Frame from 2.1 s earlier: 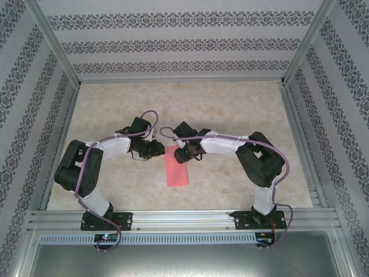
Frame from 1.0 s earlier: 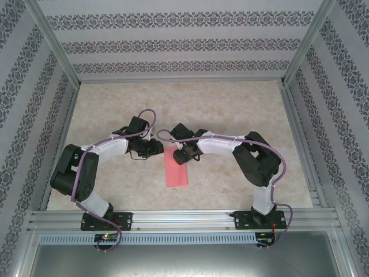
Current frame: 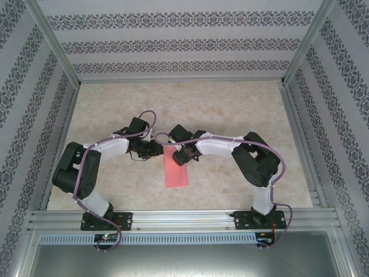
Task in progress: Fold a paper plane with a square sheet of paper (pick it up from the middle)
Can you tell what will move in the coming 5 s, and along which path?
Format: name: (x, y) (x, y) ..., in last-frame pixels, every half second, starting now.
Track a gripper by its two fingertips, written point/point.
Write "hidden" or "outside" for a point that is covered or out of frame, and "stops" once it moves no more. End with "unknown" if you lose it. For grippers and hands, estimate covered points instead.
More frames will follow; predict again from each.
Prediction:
robot's left gripper: (158, 155)/(163, 153) (160, 154)/(165, 153) (161, 152)/(165, 150) (162, 153)/(166, 151) (163, 154)/(166, 153) (164, 153)/(167, 152) (165, 151)/(168, 150) (164, 150)/(168, 149) (163, 148)/(167, 147) (161, 150)/(166, 149) (160, 153)/(165, 151)

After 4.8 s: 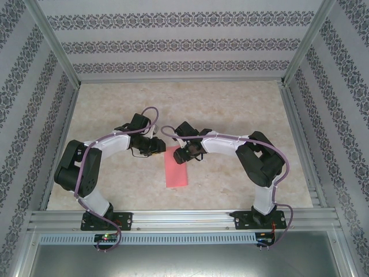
robot's left gripper: (161, 152)/(165, 151) (161, 153)/(166, 152) (161, 153)/(166, 151) (162, 152)/(167, 150) (163, 153)/(167, 151) (166, 155)/(169, 153) (166, 156)/(170, 155) (167, 158)/(170, 157) stops
robot's right gripper: (179, 159)/(187, 155) (178, 159)/(187, 155) (178, 159)/(187, 155) (178, 159)/(186, 155) (178, 159)/(187, 155) (178, 159)/(187, 155) (178, 159)/(187, 155) (178, 159)/(187, 155) (181, 151)/(190, 149) (178, 156)/(180, 156) (184, 155)/(184, 155)

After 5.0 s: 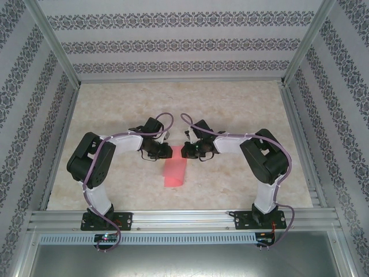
robot's right gripper: (183, 156)/(183, 156) (183, 151)/(183, 151) (186, 149)/(186, 149) (190, 144)/(190, 144) (184, 159)/(184, 159) (190, 164)/(190, 164) (182, 165)/(182, 165) (184, 170)/(184, 170) (185, 170)/(185, 170) (180, 177)/(180, 177) (186, 186)/(186, 186)

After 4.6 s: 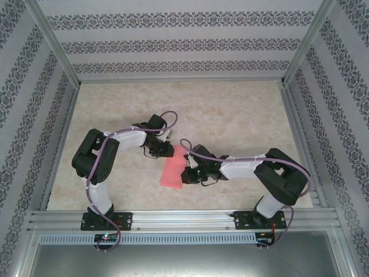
pink folded paper sheet: (175, 166) (176, 166) (176, 166) (175, 166) (176, 166) (176, 166) (176, 166) (176, 166) (175, 165) (175, 164) (174, 152)
robot's left gripper: (168, 157)/(171, 157) (168, 157)/(171, 157) (168, 157)/(171, 157) (168, 157)/(171, 157) (168, 157)/(171, 157) (168, 156)/(172, 156) (168, 156)/(172, 156) (168, 156)/(172, 156) (168, 156)/(172, 156) (168, 155)/(172, 155) (159, 146)/(169, 146)
robot's right gripper: (183, 181)/(183, 181) (184, 182)/(184, 182) (179, 183)/(179, 183) (189, 192)/(189, 192) (178, 182)/(178, 182) (183, 188)/(183, 188) (188, 170)/(192, 170) (186, 160)/(192, 162) (180, 157)/(186, 159) (181, 160)/(183, 160) (180, 148)/(180, 148)

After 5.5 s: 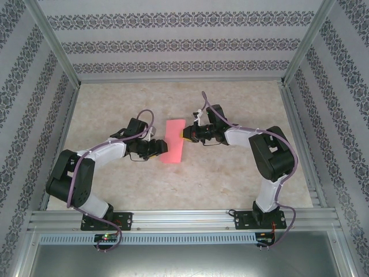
robot's left gripper: (158, 154)/(167, 151) (161, 150)/(167, 146) (164, 149)/(165, 149) (166, 153)/(166, 153) (168, 152)/(168, 152) (168, 152)/(169, 151) (168, 153)/(171, 152) (169, 155)/(171, 154) (169, 155)/(169, 155) (172, 153)/(172, 153) (178, 149)/(179, 149)
robot's right gripper: (180, 137)/(180, 137) (181, 134)/(181, 134) (181, 134)/(181, 134) (182, 139)/(183, 140) (190, 142)/(195, 144) (184, 144)/(187, 144) (183, 146)/(185, 146) (183, 147)/(185, 147) (182, 146)/(185, 147) (185, 144)/(186, 144) (185, 145)/(187, 145)

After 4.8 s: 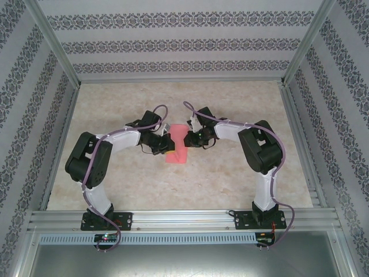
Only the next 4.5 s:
robot's left gripper: (175, 151)/(176, 151) (180, 149)/(181, 149) (180, 149)/(181, 149) (181, 149)/(182, 148) (182, 147)/(182, 147) stops

